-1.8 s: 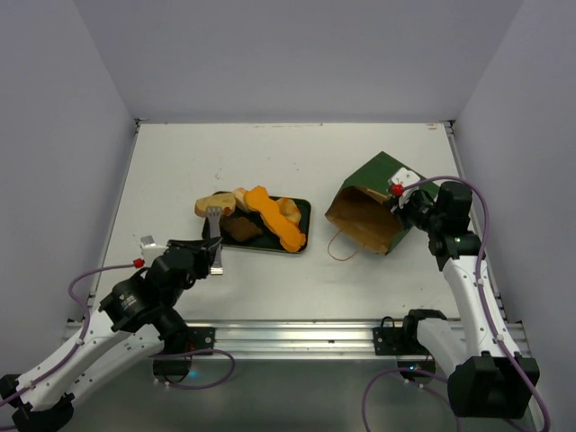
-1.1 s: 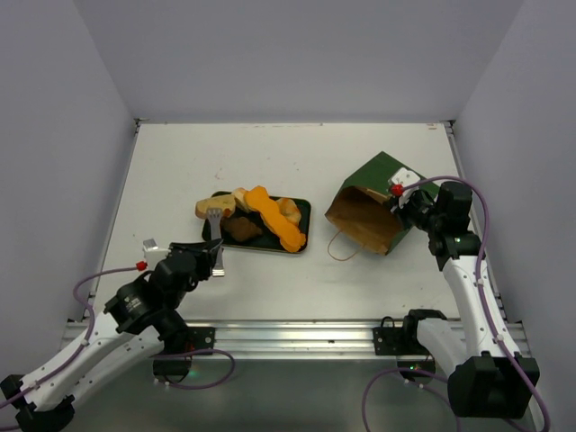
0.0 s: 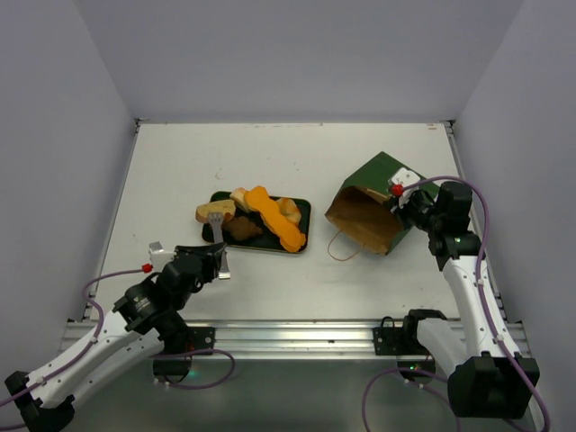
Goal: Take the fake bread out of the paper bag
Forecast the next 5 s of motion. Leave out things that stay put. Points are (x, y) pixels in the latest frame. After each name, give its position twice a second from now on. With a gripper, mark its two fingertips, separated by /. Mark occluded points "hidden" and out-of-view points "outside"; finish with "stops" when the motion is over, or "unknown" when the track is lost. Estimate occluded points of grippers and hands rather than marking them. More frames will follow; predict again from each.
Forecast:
tan bread slice: (215, 212) (209, 194) (203, 182) (203, 178) (214, 183) (221, 190) hidden hidden hidden hidden hidden
metal tongs: (220, 246) (213, 232) (204, 222) (200, 218) (207, 216) (214, 218) (218, 222) (220, 225) (220, 226) (222, 227) (226, 229)
robot's left gripper: (223, 250)/(223, 244) (220, 239)/(220, 233) (195, 215)/(198, 209) (190, 219)/(198, 218) (202, 220)/(209, 223) (208, 221)/(215, 224) (210, 227)/(217, 229) (213, 230)/(220, 232) (211, 230)/(219, 233) (210, 231)/(218, 233) (217, 234)/(226, 239)

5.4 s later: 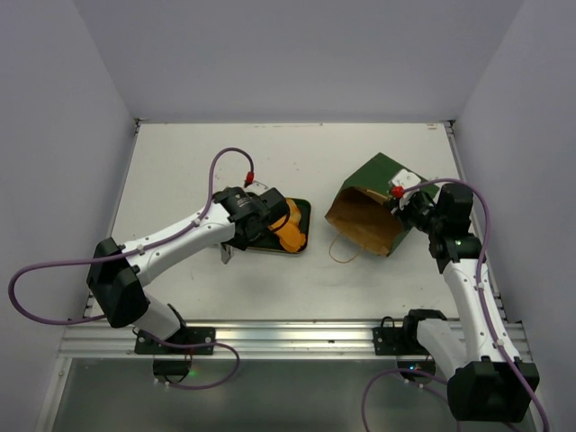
metal tongs: (229, 231) (230, 229) (231, 225) (234, 218) (257, 216) (296, 247) (325, 247) (345, 231) (365, 214) (374, 211) (377, 211)
robot's left gripper: (215, 234)/(229, 240) (215, 232)/(230, 238) (219, 229)/(234, 234) (225, 222)/(238, 226) (246, 218)/(257, 220) (291, 260)/(297, 262) (321, 253)/(327, 252) (340, 236)/(346, 232) (354, 220)/(361, 211) (362, 220)/(370, 211) (361, 221)/(368, 212)

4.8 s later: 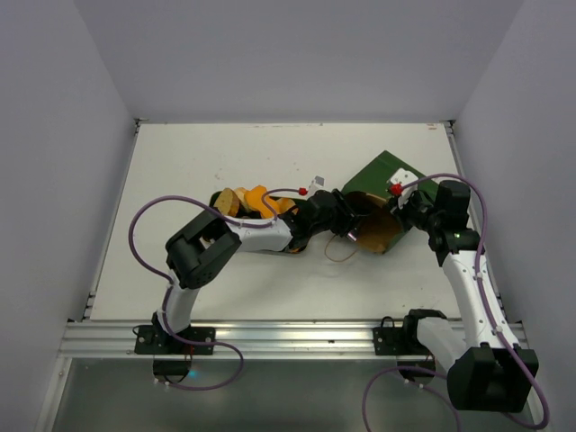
metal tongs: (377, 212) (376, 210) (375, 209) (374, 208) (376, 209) (377, 210) (376, 211) (374, 211) (371, 211) (369, 213) (366, 215)
robot's left gripper: (361, 221)/(368, 212) (360, 221)/(368, 212) (361, 222)/(369, 213) (361, 219)/(369, 210) (361, 220)/(368, 210) (360, 224)/(368, 214) (362, 222)/(370, 213) (366, 217)/(372, 210) (365, 218)/(371, 213) (348, 224)/(353, 221) (347, 227)/(350, 225)

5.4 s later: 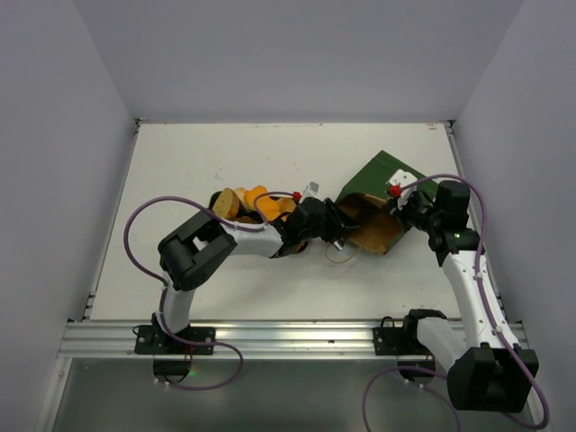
pink round bread: hidden hidden hidden hidden hidden hidden hidden (373, 212) (356, 219) (335, 217) (291, 209)
metal tongs: (364, 218) (370, 214) (375, 211) (381, 208) (385, 208) (386, 209) (368, 221) (349, 233) (325, 246) (300, 250) (266, 244)
robot's left gripper: (353, 229)/(359, 223) (359, 224)/(365, 217) (361, 222)/(367, 214) (365, 218)/(372, 209) (369, 217)/(377, 208) (373, 216)/(376, 212) (356, 226)/(359, 222) (345, 240)/(348, 237) (320, 255)/(324, 252) (294, 256)/(297, 255) (259, 250)/(264, 249)

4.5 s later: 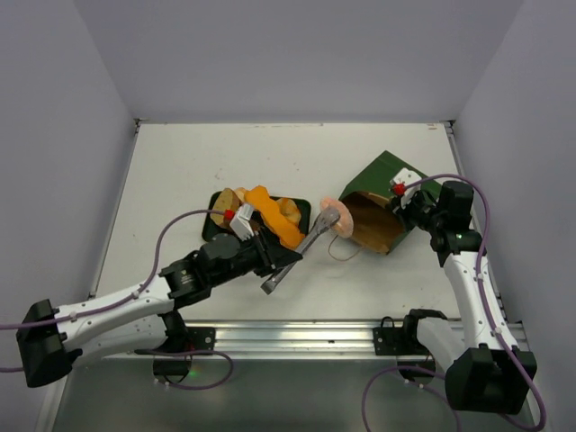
pink round bread: (337, 217) (292, 210) (276, 217) (261, 227) stops
metal tongs: (301, 250) (267, 244) (251, 251) (237, 259) (239, 261) (240, 257) (240, 259) (239, 259) (237, 260) stops
robot's left gripper: (297, 257)/(300, 255) (261, 250)/(266, 249) (235, 260)/(240, 259) (231, 265)/(236, 265) (232, 267)/(238, 266) (234, 264)/(240, 263) (235, 265)/(240, 264) (232, 265)/(242, 263) (229, 266)/(241, 264) (227, 267)/(241, 264) (223, 266)/(238, 263)

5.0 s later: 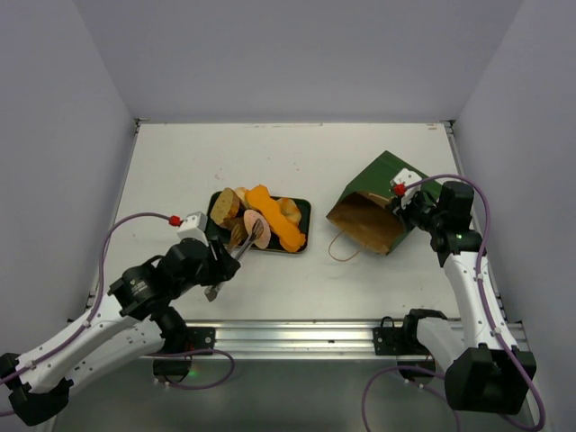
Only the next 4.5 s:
metal tongs: (233, 260) (223, 243) (224, 242) (234, 247) (264, 253) (300, 278) (304, 274) stops
green paper bag: (383, 203) (378, 207) (372, 213) (381, 200) (387, 185) (388, 182) (380, 170) (385, 171) (392, 173) (398, 175)
robot's left gripper: (223, 266)/(238, 263) (215, 250)/(226, 248) (217, 247)/(225, 248) (229, 255)/(236, 257) (258, 257)/(264, 260) (290, 280)/(298, 288) (289, 266)/(308, 286) (283, 248)/(306, 271) (254, 241)/(281, 261) (237, 235)/(267, 253)
robot's right gripper: (386, 206)/(387, 205) (386, 206)/(386, 205) (381, 215)/(381, 213) (391, 195)/(392, 194) (402, 169)/(403, 168) (404, 166)/(405, 166) (404, 148)/(405, 148) (407, 146)/(408, 147) (414, 151)/(430, 156) (432, 138)/(470, 144)

